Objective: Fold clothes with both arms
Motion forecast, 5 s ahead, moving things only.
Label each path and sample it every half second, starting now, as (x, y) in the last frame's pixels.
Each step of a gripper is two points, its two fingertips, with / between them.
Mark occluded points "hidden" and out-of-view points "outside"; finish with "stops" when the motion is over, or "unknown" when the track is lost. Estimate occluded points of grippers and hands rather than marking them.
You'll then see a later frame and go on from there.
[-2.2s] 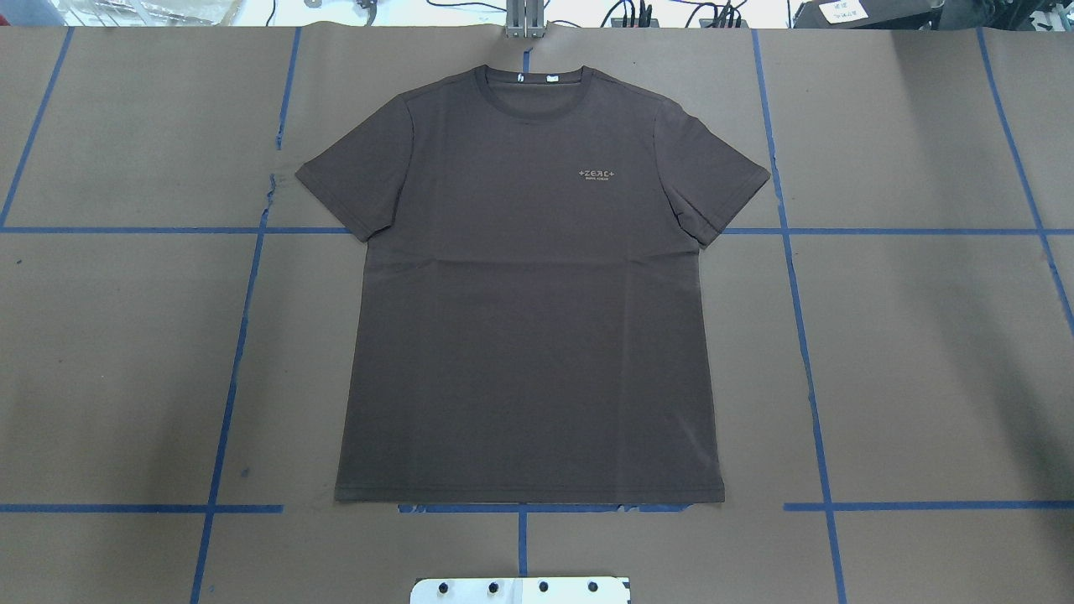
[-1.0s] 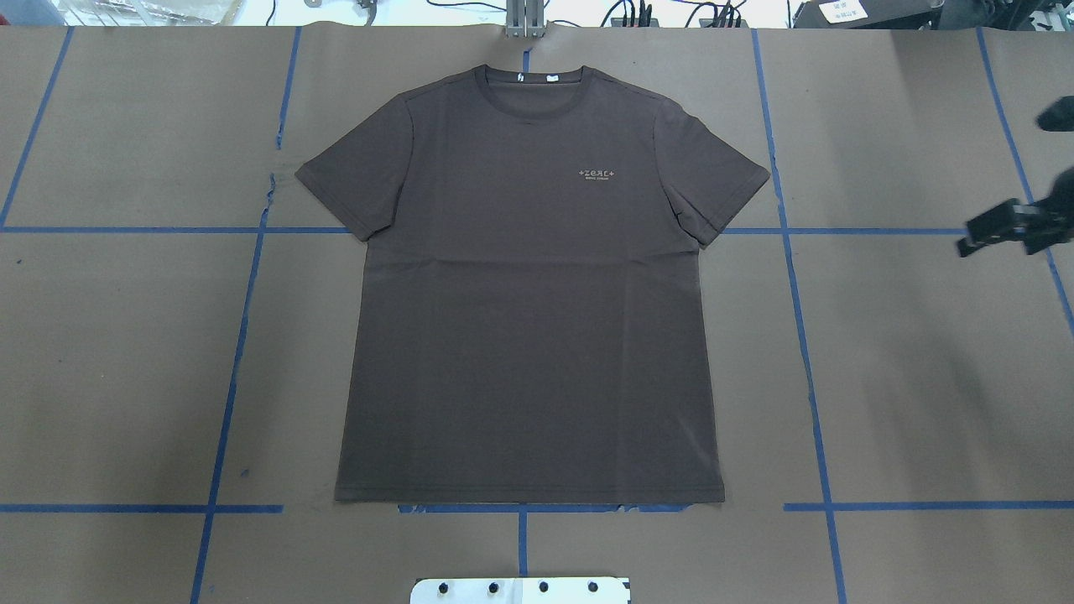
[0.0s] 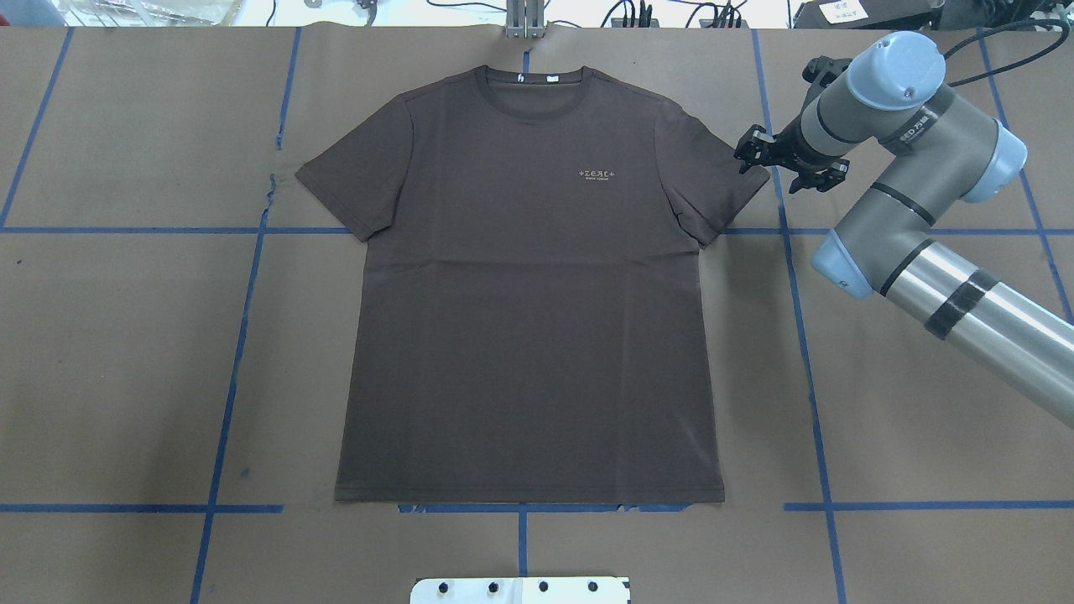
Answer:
robot's left gripper: outside outside outside outside outside outside outside outside outside outside (68, 162)/(121, 160)
robot's right gripper: (744, 170)/(791, 188) (743, 167)/(785, 182) (748, 170)/(783, 183) (758, 175)/(774, 181) (748, 165)/(750, 166) (679, 156)/(680, 157) (640, 151)/(641, 151) (636, 150)/(638, 152) (590, 155)/(629, 174) (605, 174)/(663, 205) (625, 178)/(688, 212)

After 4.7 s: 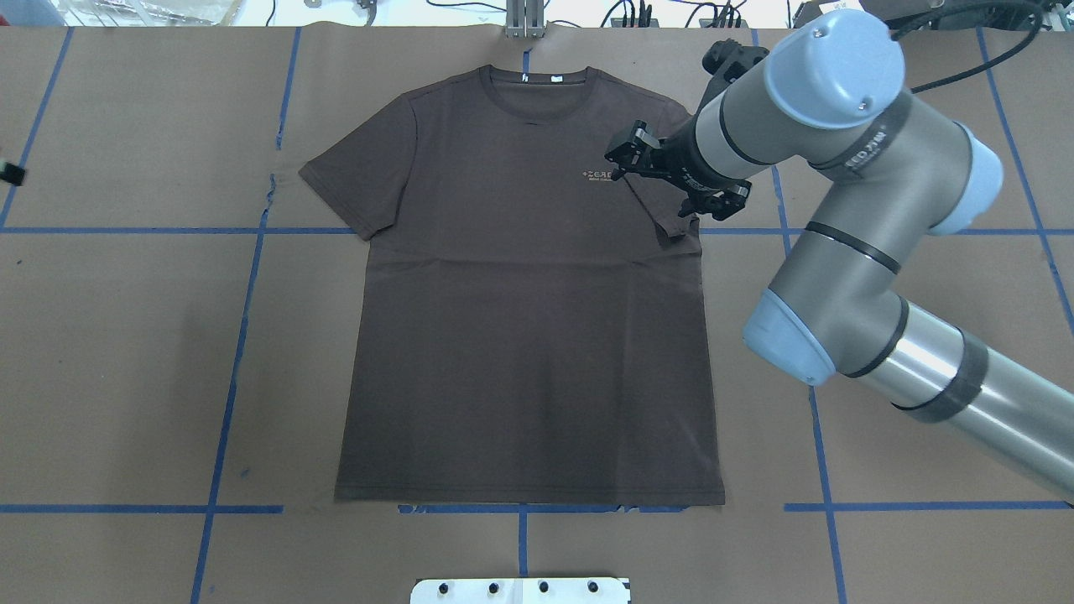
robot's left gripper: outside/(17, 182) (118, 158)/(172, 154) (212, 157)/(268, 154) (274, 173)/(326, 168) (288, 177)/(334, 173) (295, 176)/(326, 174) (301, 174)/(321, 173) (330, 157)/(332, 157) (382, 150)/(383, 150) (415, 148)/(416, 148) (418, 151)/(425, 149)
robot's right gripper: (617, 177)/(678, 209) (622, 174)/(685, 210) (610, 161)/(668, 205) (606, 159)/(660, 201) (601, 150)/(654, 194) (603, 149)/(654, 194) (603, 149)/(654, 194) (604, 150)/(655, 195) (604, 145)/(656, 193) stops

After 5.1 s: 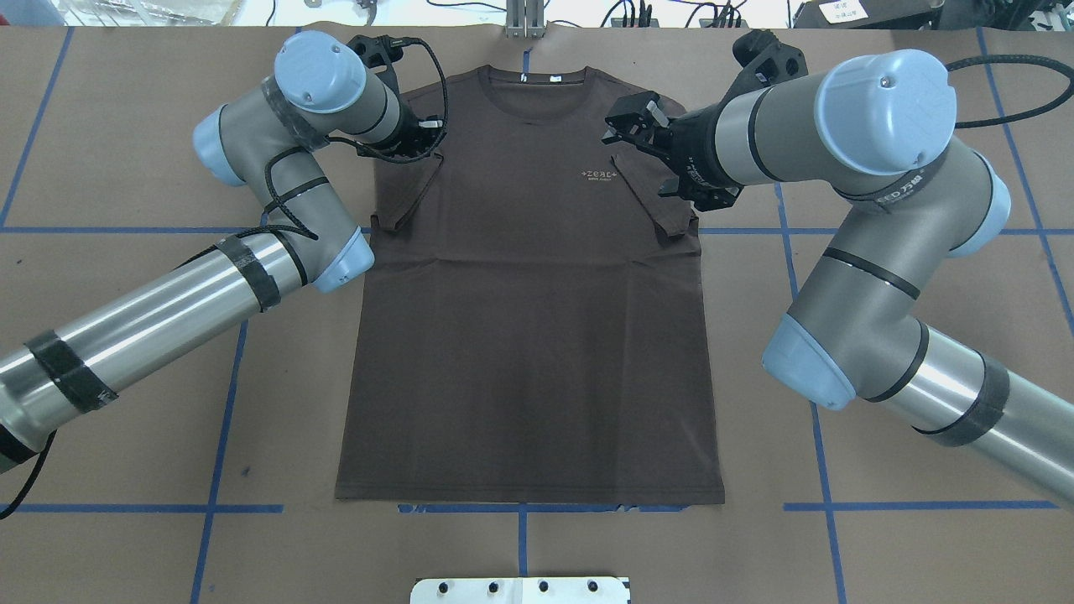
robot's left gripper: (416, 153)/(429, 150) (392, 181)/(438, 171) (366, 258)/(412, 244) (341, 327)/(389, 309) (333, 347)/(383, 327) (334, 353)/(386, 334) (338, 355)/(391, 337) (339, 354)/(392, 335) (339, 356)/(392, 336) (339, 357)/(392, 337) (353, 376)/(405, 354)
robot's right gripper: (609, 140)/(660, 187) (605, 155)/(657, 202) (642, 212)/(692, 257) (700, 365)/(754, 404) (700, 485)/(751, 517) (700, 479)/(740, 508) (703, 453)/(739, 480) (703, 463)/(739, 490) (704, 478)/(738, 503) (714, 493)/(723, 500) (714, 498)/(715, 499)

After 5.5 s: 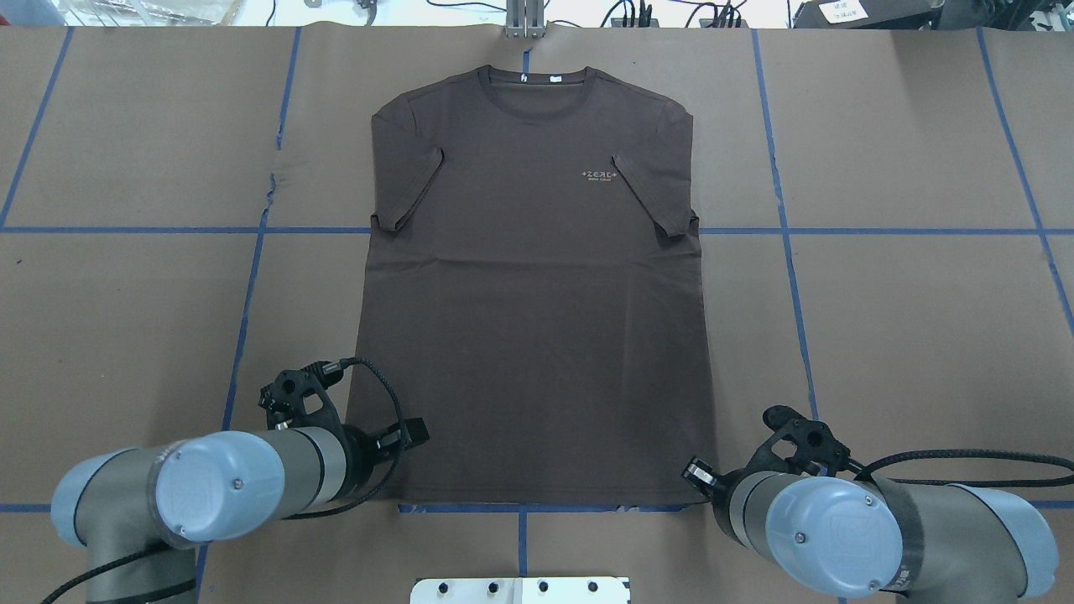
dark brown T-shirt: (530, 294) (530, 294) (530, 294) (530, 294) (530, 294) (530, 294) (530, 299) (531, 329) (531, 346) (529, 299) (526, 264)
robot's left gripper: (366, 458)/(420, 434) (325, 484)/(378, 462) (315, 501)/(365, 480) (326, 508)/(362, 494) (329, 508)/(358, 496) (348, 499)/(349, 499) (349, 498)/(349, 498) (346, 569)/(347, 569) (349, 558)/(350, 557) (355, 378)/(356, 378) (344, 247)/(345, 247)
robot's right gripper: (716, 494)/(717, 495) (714, 490)/(716, 491) (716, 488)/(717, 489) (717, 486)/(719, 487) (718, 484)/(719, 485) (720, 484)/(721, 484) (719, 483)/(721, 484) (732, 535)/(733, 536) (742, 508)/(744, 509) (698, 357)/(699, 357) (704, 233)/(706, 234)

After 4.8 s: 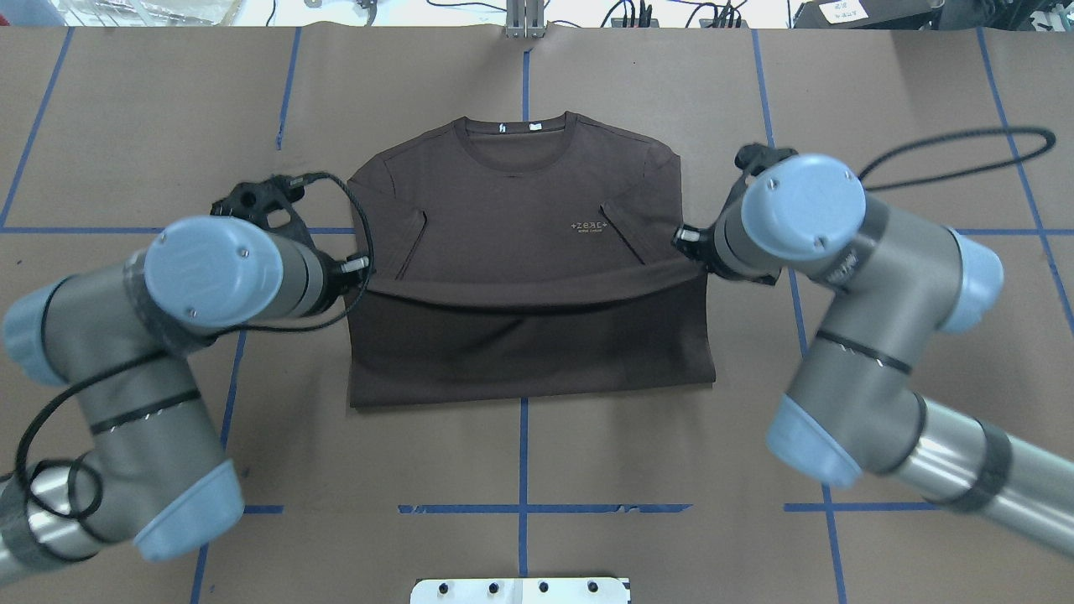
dark brown T-shirt: (527, 268) (525, 255) (524, 243) stops
robot's left gripper: (343, 285)/(343, 285) (350, 202)/(350, 202) (350, 170)/(350, 170) (349, 168)/(349, 167) (351, 171)/(355, 169) (350, 176)/(360, 172) (352, 189)/(362, 184) (348, 190)/(357, 184) stops
robot's right gripper: (708, 266)/(709, 267) (693, 199)/(694, 200) (686, 172)/(687, 172) (681, 162)/(682, 162) (677, 166)/(680, 167) (637, 181)/(682, 198) (658, 247)/(714, 273) (677, 290)/(721, 317) (678, 314)/(716, 339) (689, 324)/(717, 342) (687, 323)/(711, 338)

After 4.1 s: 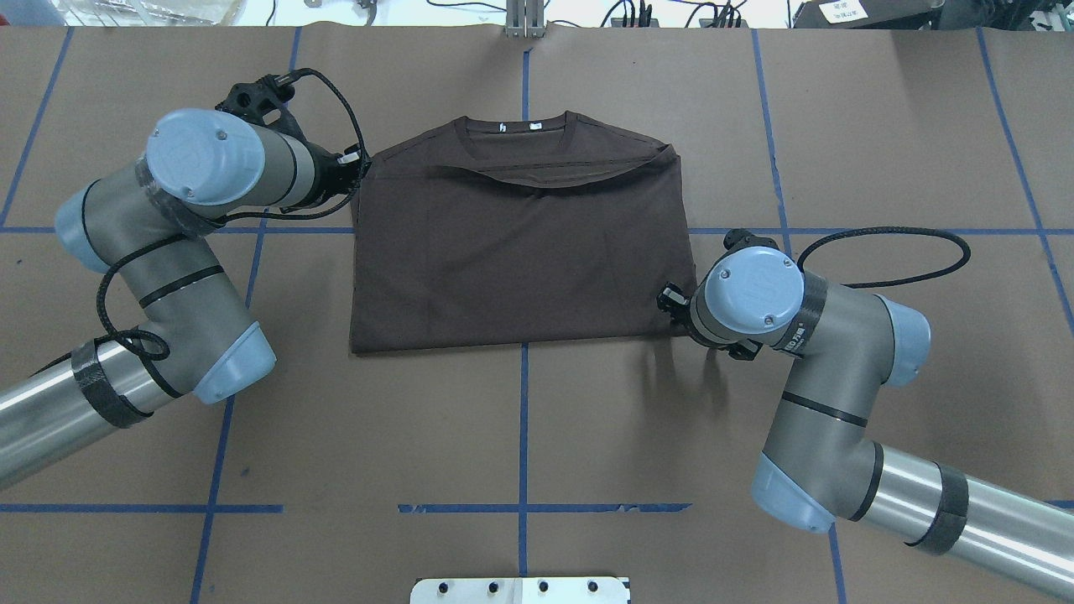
dark brown T-shirt: (524, 240) (524, 240) (524, 240) (524, 240) (524, 240) (524, 240) (524, 240) (530, 249) (547, 299) (571, 361) (596, 423)
robot's left gripper: (346, 186)/(355, 181) (345, 186)/(354, 181) (343, 187)/(352, 182) (343, 186)/(351, 181) (341, 187)/(350, 182) (339, 188)/(348, 182) (339, 188)/(349, 182) (342, 186)/(351, 181) (349, 187)/(358, 181) (375, 216)/(387, 208) (391, 306)/(423, 290)
robot's right gripper: (680, 318)/(715, 342) (690, 323)/(717, 342) (687, 322)/(706, 335) (695, 327)/(695, 327) (685, 315)/(708, 330) (686, 312)/(716, 332) (690, 316)/(709, 329) (693, 321)/(695, 323) (685, 422)/(688, 423) outside (683, 546)/(749, 584)

